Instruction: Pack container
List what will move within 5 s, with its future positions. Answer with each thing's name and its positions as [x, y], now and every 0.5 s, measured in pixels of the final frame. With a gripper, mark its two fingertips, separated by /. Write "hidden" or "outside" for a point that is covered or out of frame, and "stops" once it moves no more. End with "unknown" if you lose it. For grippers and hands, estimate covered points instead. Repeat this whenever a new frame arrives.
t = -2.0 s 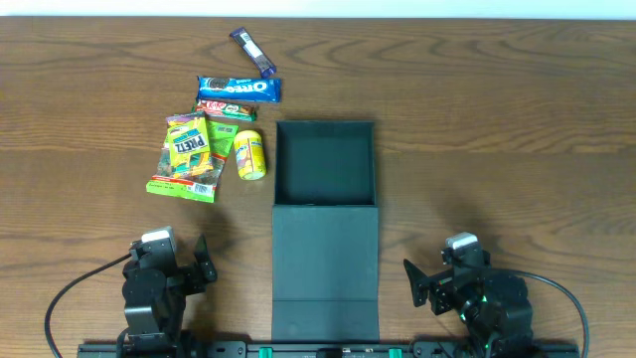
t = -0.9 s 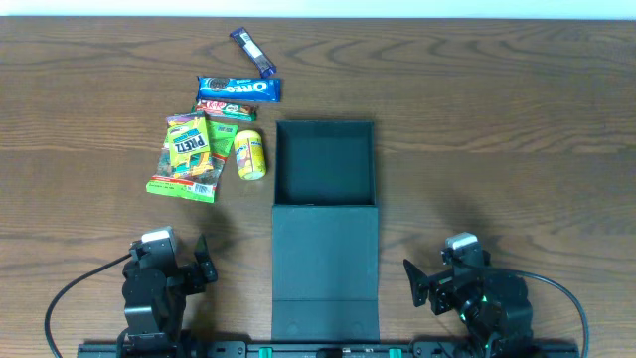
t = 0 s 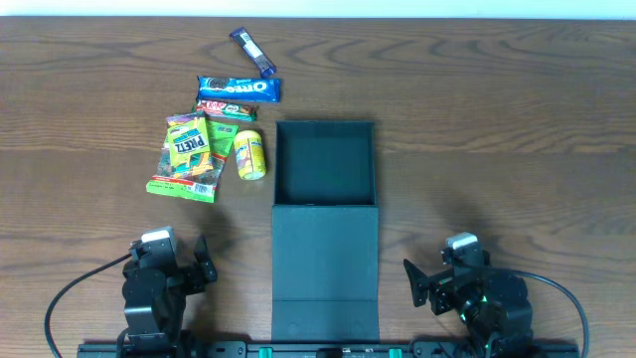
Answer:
dark box with hinged lid: [326, 229] [326, 229] [326, 229] [326, 229] [326, 229] [326, 229] [326, 229] [326, 229] [326, 228] [320, 222] [316, 206]
robot's left gripper: [154, 247]/[202, 238] [193, 217]/[232, 218] [170, 151]/[218, 150] [166, 117]/[214, 119] [163, 107]/[211, 109] [169, 106]/[216, 109] [170, 108]/[218, 112] [171, 114]/[218, 118] stops
robot's right gripper: [407, 263]/[452, 246] [407, 263]/[452, 246] [407, 263]/[452, 246] [407, 263]/[452, 246] [407, 228]/[453, 207] [423, 185]/[472, 174] [380, 112]/[424, 84] [330, 129]/[355, 86] [322, 132]/[344, 93] [333, 124]/[343, 108] [369, 120]/[369, 120]

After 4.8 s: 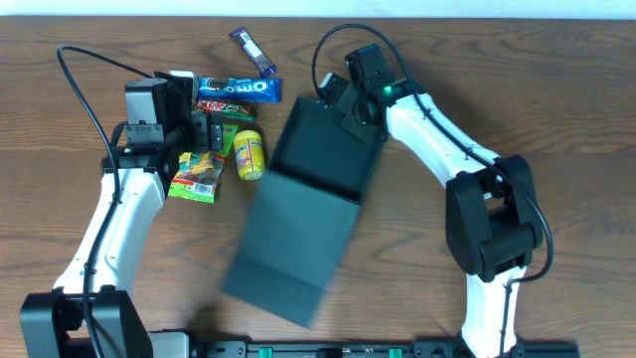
dark box with hinged lid: [304, 209] [334, 202] [366, 189] [397, 141] [385, 89] [359, 85] [339, 87] [334, 87] [330, 87] stops
robot's right gripper: [353, 120]/[355, 116] [390, 127]/[390, 127] [455, 136]/[455, 136] [495, 149]/[495, 149] [448, 144]/[448, 144] [366, 159]/[366, 159] [328, 139]/[334, 170] [317, 162]/[347, 201] [364, 170]/[394, 195] [367, 108]/[399, 121] [364, 130]/[384, 131]

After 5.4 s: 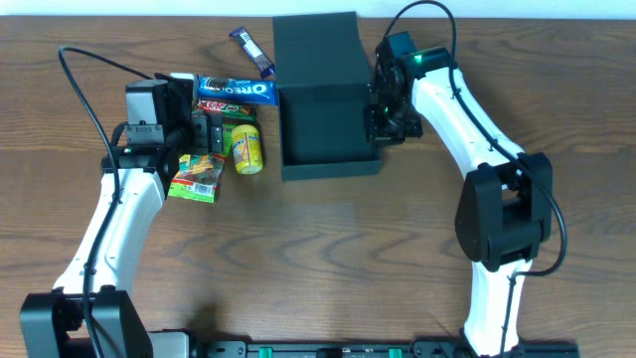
dark box with hinged lid: [325, 97] [332, 105] [337, 108] stops
robot's left gripper: [172, 119]/[219, 122] [172, 120]/[219, 123] [172, 120]/[219, 123] [172, 120]/[219, 123] [172, 119]/[219, 123] [164, 135]/[211, 139] [197, 144]/[240, 151] [215, 147]/[254, 147] [211, 149]/[251, 147] [221, 162]/[261, 161] [189, 162]/[233, 162]
robot's right gripper: [378, 144]/[378, 144] [384, 160]/[384, 160] [387, 164]/[387, 164] [389, 164]/[389, 164] [368, 163]/[411, 161] [397, 92]/[450, 94] stops

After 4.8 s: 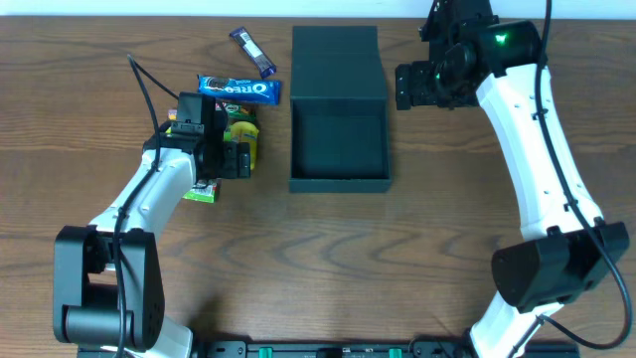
green snack bag: [193, 160] [191, 157] [191, 157] [190, 158] [185, 157] [199, 152] [199, 152] [201, 151] [197, 152] [196, 153] [211, 153]
Pretz box: [184, 142] [173, 141] [171, 141] [165, 139] [158, 138] [164, 135] stops
robot's left gripper: [203, 163]/[245, 163] [171, 162]/[216, 162] [173, 179]/[218, 178] [178, 185]/[213, 186] [190, 185]/[191, 185] [202, 150]/[203, 150] [180, 147]/[218, 150] [197, 168]/[228, 171] [195, 171]/[221, 176] [199, 178]/[200, 178] [204, 123]/[205, 124]

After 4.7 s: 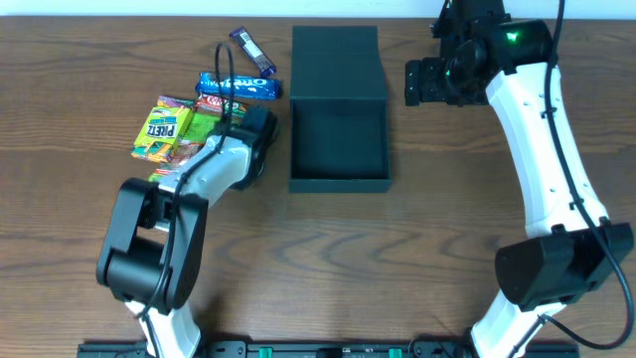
green snack bag: [197, 154] [220, 152] [231, 151] [233, 150] [233, 149] [229, 149] [226, 146] [263, 122] [319, 102] [330, 137] [331, 143]
robot's left gripper: [201, 174]/[202, 174] [204, 101]/[204, 101] [212, 95]/[249, 103] [207, 130]/[255, 135] [218, 155]/[262, 156] [214, 166]/[254, 158] [227, 164]/[242, 160] [216, 129]/[218, 129] [319, 122]/[320, 122] [307, 143]/[352, 131] [228, 101]/[276, 84]
robot's right gripper: [408, 92]/[456, 92] [408, 91]/[456, 91] [408, 91]/[456, 91] [408, 93]/[457, 93] [408, 96]/[457, 96] [408, 97]/[457, 97] [408, 98]/[457, 98] [411, 97]/[459, 98] [468, 100]/[517, 113] [475, 103]/[525, 117] [429, 97]/[429, 97]

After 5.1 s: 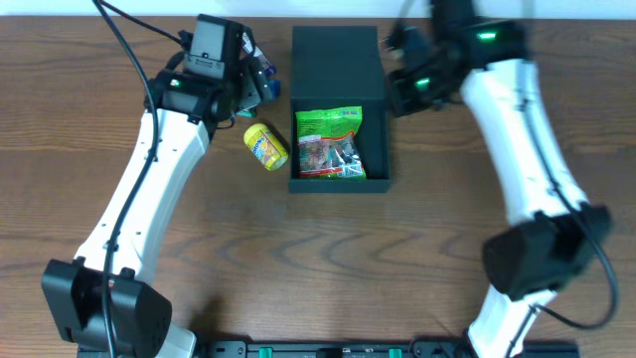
robot's left gripper: [213, 99]/[260, 81] [209, 97]/[258, 83] [209, 97]/[257, 84] [189, 98]/[237, 82] [189, 98]/[237, 82] [189, 98]/[237, 82] [189, 94]/[237, 81] [207, 75]/[244, 46] [219, 74]/[241, 33] [224, 81]/[246, 42] [231, 97]/[249, 58]
robot's right gripper: [394, 102]/[394, 102] [340, 148]/[340, 148] [340, 155]/[340, 155] [322, 162]/[322, 162] [319, 163]/[319, 163] [327, 146]/[327, 146] [334, 159]/[334, 159] [336, 107]/[384, 97] [331, 111]/[378, 103] [332, 114]/[379, 106] [333, 118]/[380, 110]

